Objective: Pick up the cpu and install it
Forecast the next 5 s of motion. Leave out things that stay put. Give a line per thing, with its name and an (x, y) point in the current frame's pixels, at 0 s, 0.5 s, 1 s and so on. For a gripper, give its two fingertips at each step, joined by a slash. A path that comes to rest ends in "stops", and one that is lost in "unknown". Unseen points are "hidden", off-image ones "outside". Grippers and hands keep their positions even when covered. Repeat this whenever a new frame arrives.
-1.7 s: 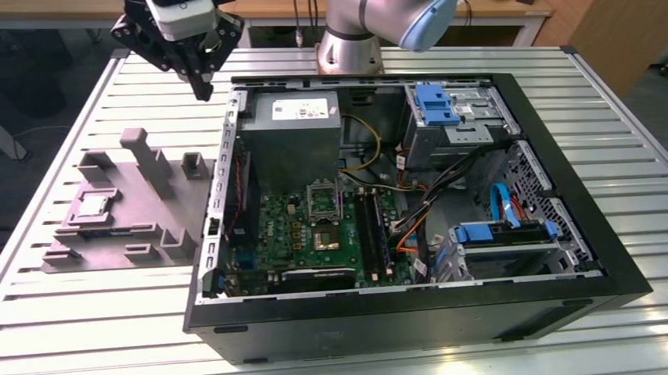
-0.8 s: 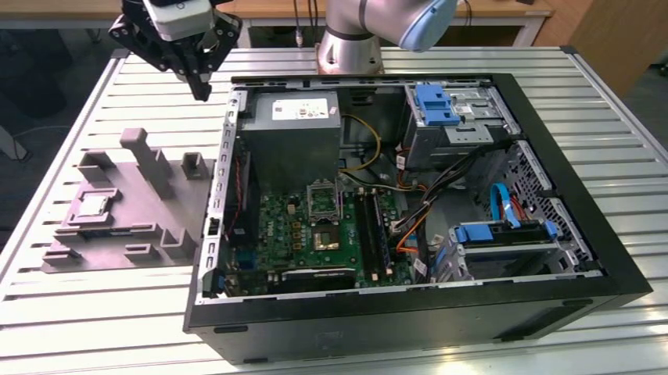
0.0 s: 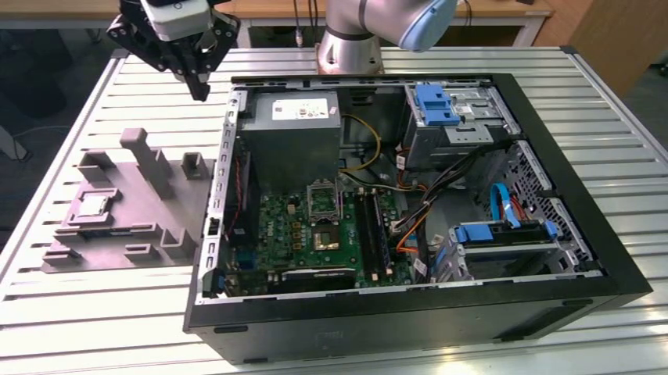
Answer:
gripper: (203, 100)/(203, 100) (202, 100)/(202, 100) (201, 100)/(200, 100) (199, 100)/(198, 100) (197, 100)/(196, 100) (196, 100)/(195, 100) (194, 100)/(193, 100) stops

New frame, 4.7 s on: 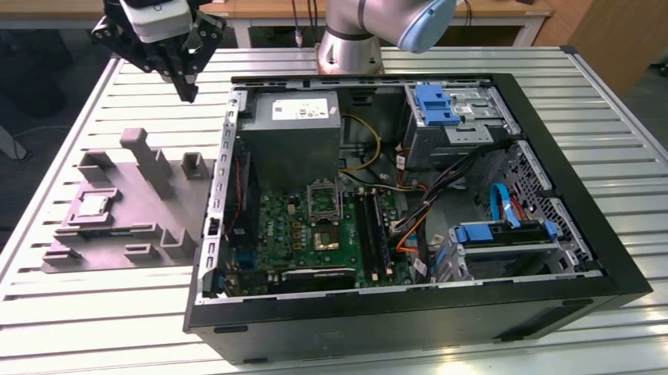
gripper: (191, 101)/(191, 101) (182, 102)/(182, 102) (181, 102)/(181, 102) (180, 102)/(180, 102) (179, 102)/(178, 102) (177, 102)/(177, 102) (175, 102)/(175, 102) (171, 102)/(170, 102) (170, 102)/(169, 102) stops

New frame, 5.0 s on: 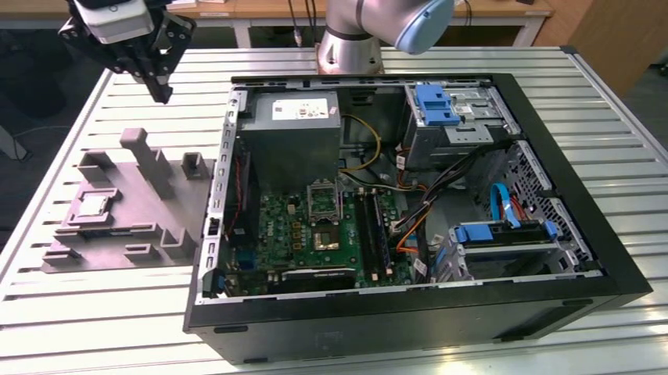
gripper: (165, 102)/(165, 102) (165, 102)/(164, 102) (162, 103)/(162, 103) (161, 103)/(160, 103) (158, 103)/(158, 103) (157, 103)/(156, 103) (156, 103)/(155, 103) (154, 103)/(154, 103) stops

